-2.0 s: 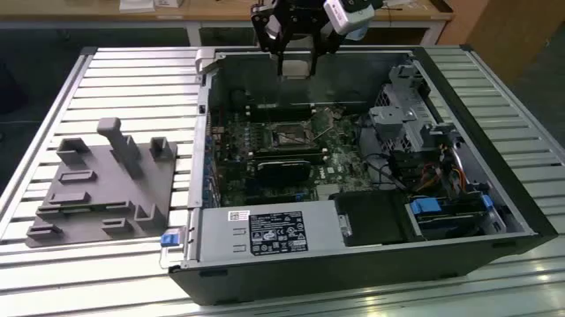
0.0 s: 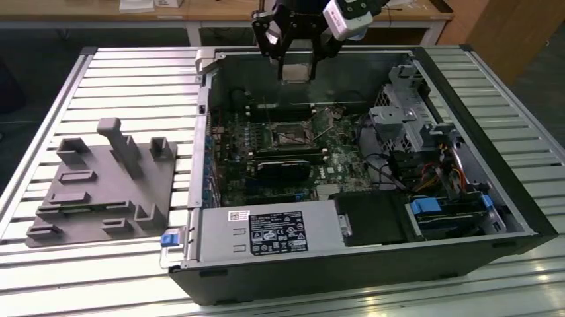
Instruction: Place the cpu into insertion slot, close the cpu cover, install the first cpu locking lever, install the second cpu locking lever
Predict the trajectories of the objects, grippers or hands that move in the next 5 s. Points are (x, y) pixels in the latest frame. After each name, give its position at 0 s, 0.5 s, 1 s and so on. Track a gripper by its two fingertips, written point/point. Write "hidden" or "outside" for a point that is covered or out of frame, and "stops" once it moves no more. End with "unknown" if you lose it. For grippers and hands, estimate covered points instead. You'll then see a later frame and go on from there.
silver CPU chip: (296, 73) (296, 77) (296, 81) (296, 85) (296, 88) (296, 92) (296, 96) (296, 99) (296, 101) stops
gripper: (308, 86)/(282, 86) (308, 88)/(283, 89) (308, 92)/(283, 93) (308, 96)/(283, 96) (308, 99)/(283, 100) (308, 102)/(284, 103) (308, 105)/(284, 106) (308, 108)/(284, 109) stops

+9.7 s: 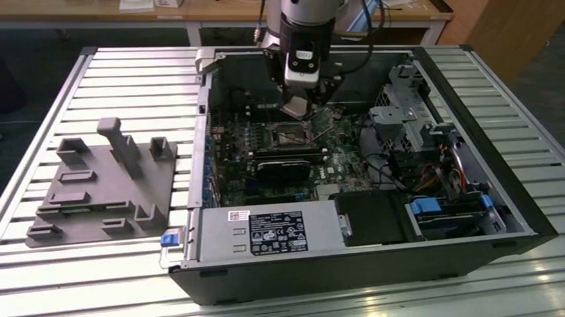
gripper: (309, 121)/(289, 111) (308, 122)/(290, 111) (308, 123)/(291, 110) (308, 124)/(292, 110) (307, 124)/(293, 110) (307, 125)/(294, 110) (306, 126)/(295, 110) (305, 126)/(296, 110) (304, 127)/(297, 110) stops

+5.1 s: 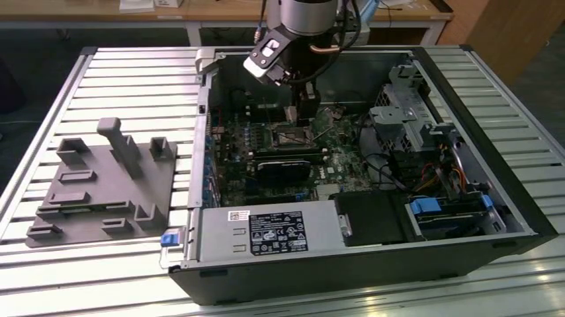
silver CPU chip: (297, 114) (297, 117) (296, 119) (296, 121) (295, 120) (295, 120) (294, 121) (294, 123) (295, 125) stops
gripper: (303, 131)/(298, 115) (303, 134)/(298, 118) (302, 136)/(298, 120) (302, 137)/(297, 121) (301, 137)/(297, 121) (300, 136)/(296, 120) (300, 136)/(296, 121) (299, 138)/(295, 123) (300, 140)/(296, 124) stops

